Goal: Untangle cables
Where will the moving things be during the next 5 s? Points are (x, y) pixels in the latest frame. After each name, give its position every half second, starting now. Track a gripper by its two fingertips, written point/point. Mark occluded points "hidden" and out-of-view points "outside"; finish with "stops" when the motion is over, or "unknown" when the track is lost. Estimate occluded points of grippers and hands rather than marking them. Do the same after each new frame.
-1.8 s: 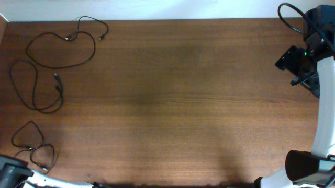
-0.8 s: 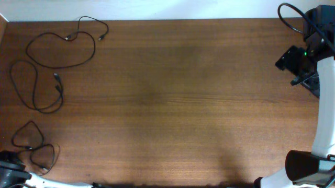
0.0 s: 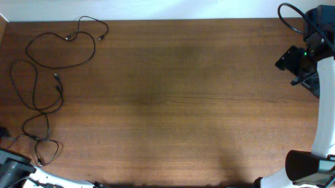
robot's left gripper: (3, 166)/(10, 139) (27, 98)/(41, 74) (129, 70)/(155, 70) (142, 72)/(168, 75) (142, 72)/(168, 75) (142, 71)/(168, 75) (142, 71)/(168, 75) (142, 71)/(168, 75) (142, 71)/(168, 75) (142, 71)/(168, 75) (141, 75)/(167, 78)
robot's right gripper: (286, 70)/(314, 90) (286, 70)/(314, 90) (286, 70)/(313, 90) (292, 109)/(327, 127) (297, 155)/(333, 169) (265, 144)/(297, 153) (246, 119)/(273, 120) (244, 113)/(272, 112) (246, 113)/(275, 112) stops

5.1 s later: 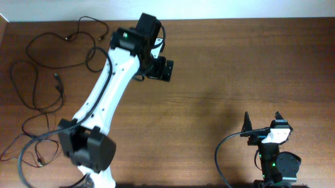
robot's left gripper: (143, 73)/(169, 77) (103, 110)/(134, 115) (102, 118)/(130, 120) (103, 111)/(129, 113) (96, 115)/(123, 115) (92, 114)/(120, 115) stops

